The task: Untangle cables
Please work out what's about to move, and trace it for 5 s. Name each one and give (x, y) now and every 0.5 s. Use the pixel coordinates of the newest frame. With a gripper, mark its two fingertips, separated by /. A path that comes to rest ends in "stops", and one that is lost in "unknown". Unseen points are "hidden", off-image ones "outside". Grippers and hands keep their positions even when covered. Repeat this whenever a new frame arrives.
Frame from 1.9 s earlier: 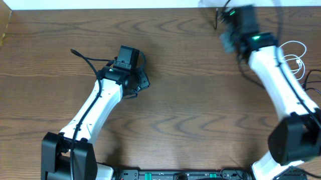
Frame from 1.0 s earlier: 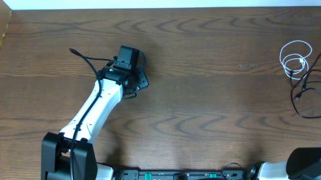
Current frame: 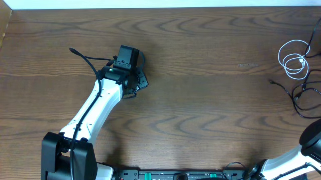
long black cable: (305, 85) (300, 118) (301, 126) stops
robot's left gripper: (136, 85)/(143, 82) (136, 85)/(143, 82) (137, 77)/(146, 74) (124, 72)/(138, 71) (109, 92)/(128, 88) (114, 100)/(132, 96) (110, 102)/(134, 98) (109, 101)/(133, 96) (110, 103)/(134, 98) stops
robot's right gripper: outside outside (316, 49)/outside (262, 48)/(286, 50) (235, 62)/(258, 63) (232, 84)/(254, 86) (238, 89)/(263, 90) (241, 93)/(268, 93) (240, 96)/(267, 96) (249, 89)/(279, 88) (248, 93)/(280, 90)

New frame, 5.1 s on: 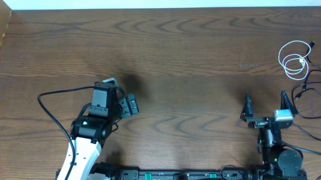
robot's left gripper: (111, 105)/(135, 99) (111, 105)/(135, 99) (111, 105)/(135, 99) (111, 105)/(135, 99) (111, 105)/(135, 99) (111, 105)/(135, 99) (112, 105)/(136, 100) (97, 105)/(122, 98) (89, 101)/(113, 95) (84, 98)/(112, 96) (90, 102)/(117, 101)
robot's right gripper: (247, 94)/(280, 91) (242, 97)/(273, 95) (240, 101)/(269, 99) stops

